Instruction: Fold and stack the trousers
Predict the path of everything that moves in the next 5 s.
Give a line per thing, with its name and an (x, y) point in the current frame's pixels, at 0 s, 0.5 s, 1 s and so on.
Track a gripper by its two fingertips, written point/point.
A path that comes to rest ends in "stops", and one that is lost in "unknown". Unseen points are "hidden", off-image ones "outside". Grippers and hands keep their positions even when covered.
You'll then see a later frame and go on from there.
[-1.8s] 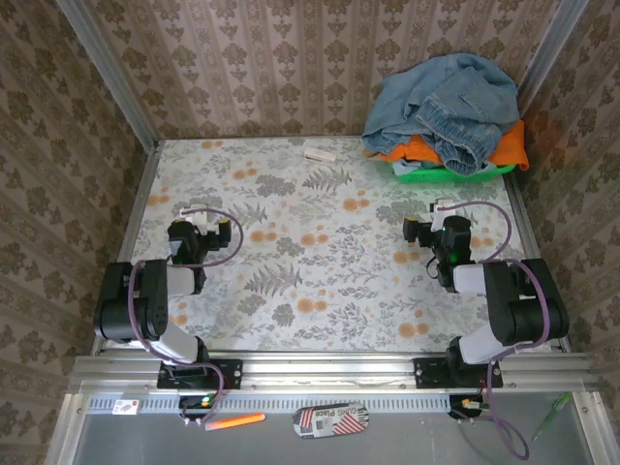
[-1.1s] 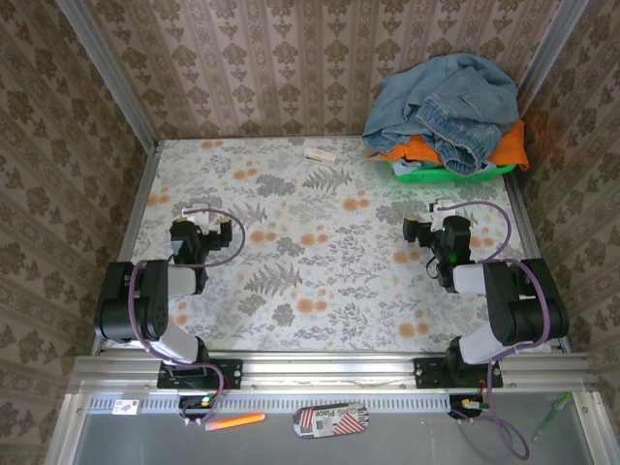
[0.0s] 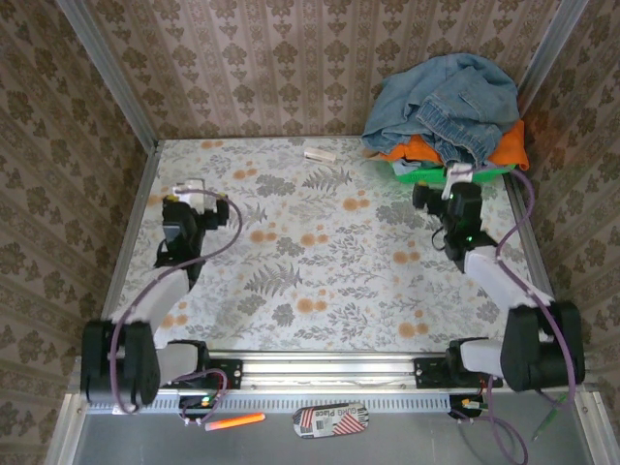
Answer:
blue denim trousers: (444, 109) (444, 109) (444, 109) (444, 109) (444, 109) (405, 132) (359, 158) (301, 192) (307, 203) (313, 214) (317, 224)
robot's left gripper: (181, 195)/(218, 195) (151, 230)/(174, 206) (187, 235)/(202, 217) (215, 231)/(232, 215) (222, 226)/(239, 212) (230, 221)/(247, 210) (227, 217)/(243, 207) (217, 223)/(235, 213) (203, 232)/(226, 221) (241, 252)/(270, 246) (298, 268)/(318, 275)
robot's right gripper: (423, 185)/(459, 188) (441, 161)/(475, 176) (432, 147)/(455, 155) (415, 123)/(443, 129) (428, 115)/(430, 116) (402, 92)/(403, 92) (346, 104)/(347, 104) (326, 175)/(327, 174) (260, 235)/(269, 234) (323, 219)/(339, 219) (367, 255)/(384, 256)

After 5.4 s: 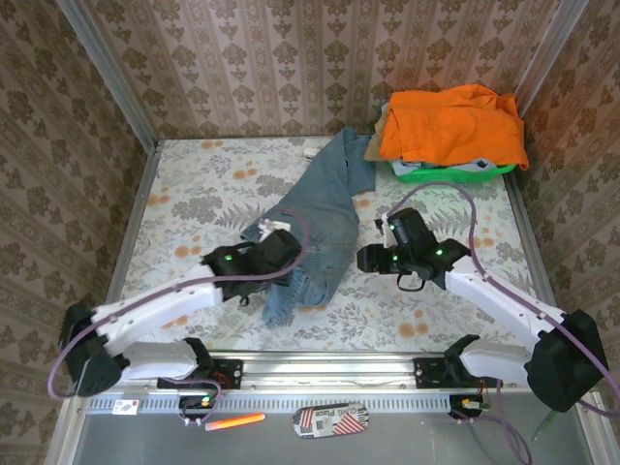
blue denim trousers: (312, 227) (295, 234) (295, 234) (296, 234) (299, 234) (301, 234) (302, 237) (300, 242) (305, 239) (300, 242) (307, 244)
robot's left gripper: (279, 260)/(279, 260) (242, 268)/(246, 268) (239, 268)/(241, 268) (249, 267)/(250, 267) (262, 270)/(262, 270) (265, 271)/(266, 271) (266, 269)/(267, 269) (263, 267)/(264, 267) (262, 275)/(269, 275) (254, 276)/(254, 276) (215, 259)/(215, 259)
robot's right gripper: (359, 260)/(374, 260) (299, 269)/(317, 264) (297, 262)/(298, 262) (324, 254)/(349, 249) (327, 174)/(353, 177) (335, 168)/(346, 169) (345, 176)/(345, 176) (345, 185)/(355, 186) (299, 248)/(318, 244) (291, 273)/(299, 272) (332, 249)/(332, 249)

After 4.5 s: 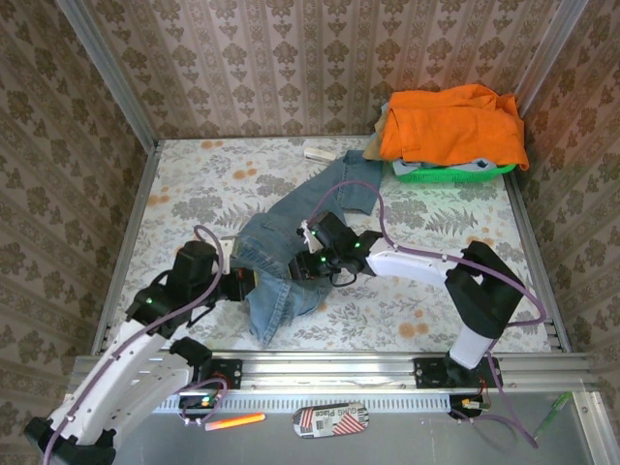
blue denim trousers: (300, 242) (307, 244) (314, 246) (314, 246) (318, 244) (349, 243) (372, 244) (354, 246) stops
robot's left gripper: (254, 276)/(254, 276) (215, 259)/(216, 259) (217, 265)/(217, 265) (222, 265)/(222, 265) (222, 265)/(222, 265) (235, 258)/(235, 258) (241, 258)/(241, 258) (180, 248)/(191, 240) (223, 247)/(242, 240) (210, 276)/(239, 259) (221, 262)/(222, 262)
robot's right gripper: (291, 273)/(300, 272) (330, 250)/(331, 249) (368, 247)/(388, 246) (283, 269)/(313, 249) (321, 238)/(322, 238) (455, 217)/(456, 218) (478, 219)/(495, 229) (387, 248)/(406, 250) (360, 273)/(380, 272) (348, 299)/(369, 295) (375, 296)/(376, 296)

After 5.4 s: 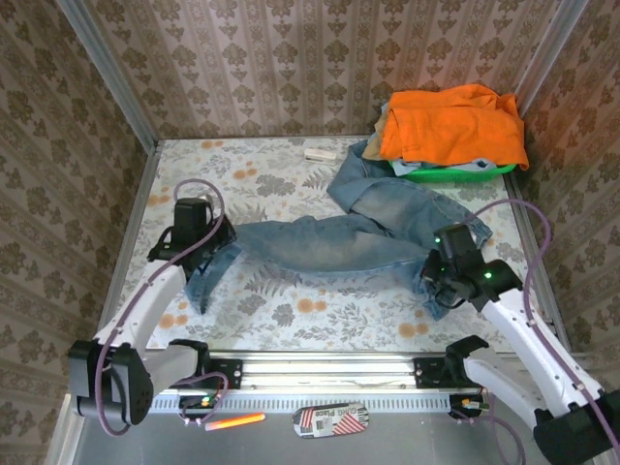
blue denim trousers: (360, 235) (376, 246) (375, 251) (365, 255) (360, 256) (357, 256) (352, 254) stops
robot's left gripper: (229, 228)/(229, 228) (279, 256)/(279, 256) (307, 299)/(326, 302) (242, 259)/(265, 253) (250, 295)/(272, 295) (250, 279)/(250, 279) (215, 245)/(215, 245) (177, 212)/(201, 213) (141, 258)/(172, 237) (179, 265)/(187, 238) (186, 262)/(180, 238)
robot's right gripper: (435, 265)/(436, 266) (394, 247)/(414, 252) (383, 233)/(405, 236) (369, 234)/(391, 237) (367, 239)/(389, 241) (368, 237)/(389, 238) (366, 241)/(386, 242) (363, 243)/(383, 244) (365, 252)/(385, 254) (357, 253)/(377, 254) (357, 253)/(376, 254)

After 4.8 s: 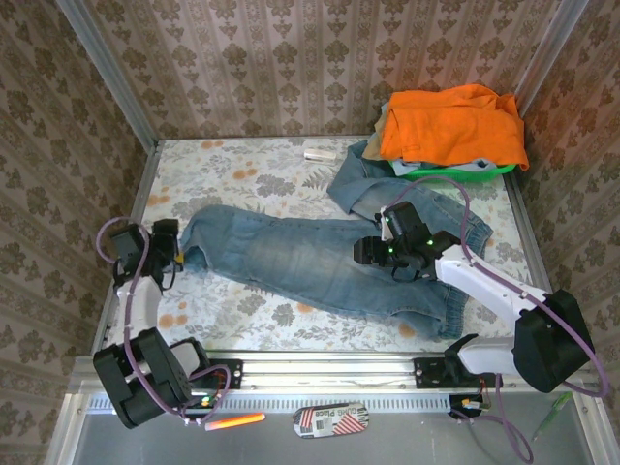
blue denim trousers: (349, 250) (349, 250) (349, 248) (348, 249) (347, 253) (343, 253) (331, 254) (326, 256) stops
robot's left gripper: (180, 251)/(177, 226) (187, 263)/(181, 247) (173, 228)/(173, 227) (190, 255)/(190, 254) (162, 273)/(175, 241) (203, 269)/(213, 254) (174, 257)/(182, 239) (177, 257)/(185, 239) (178, 260)/(185, 242) (164, 256)/(170, 239) (204, 208)/(218, 197)
robot's right gripper: (357, 253)/(377, 254) (357, 251)/(377, 252) (359, 256)/(377, 257) (357, 256)/(375, 257) (359, 255)/(377, 256) (359, 257)/(377, 258) (347, 269)/(364, 269) (316, 290)/(318, 290) (379, 291)/(380, 292) (397, 288)/(398, 289) (367, 268)/(373, 268)

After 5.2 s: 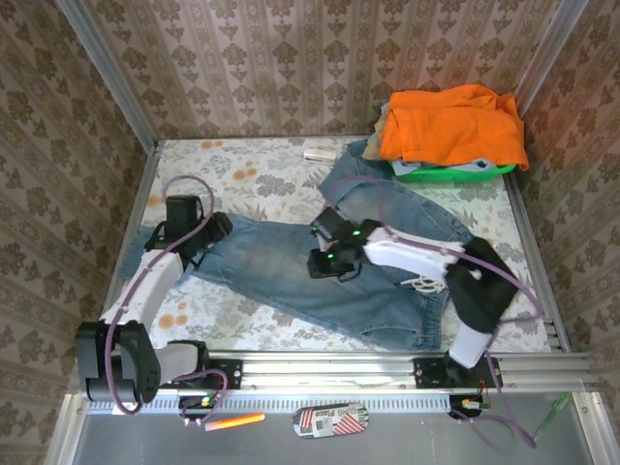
blue denim trousers: (325, 257) (334, 262) (341, 264) stops
robot's left gripper: (212, 232)/(226, 223) (220, 243)/(233, 234) (230, 234)/(245, 226) (230, 244)/(244, 236) (230, 245)/(244, 238) (231, 244)/(243, 238) (231, 241)/(243, 236) (256, 243)/(273, 237) (261, 232)/(278, 226) (258, 235)/(275, 230) (268, 236)/(285, 232)
robot's right gripper: (315, 272)/(323, 271) (355, 301)/(361, 301) (359, 229)/(381, 227) (336, 176)/(361, 169) (359, 180)/(359, 180) (382, 162)/(384, 161) (339, 180)/(341, 179) (345, 199)/(364, 196) (344, 199)/(364, 200) (336, 211)/(337, 212) (442, 202)/(443, 202)

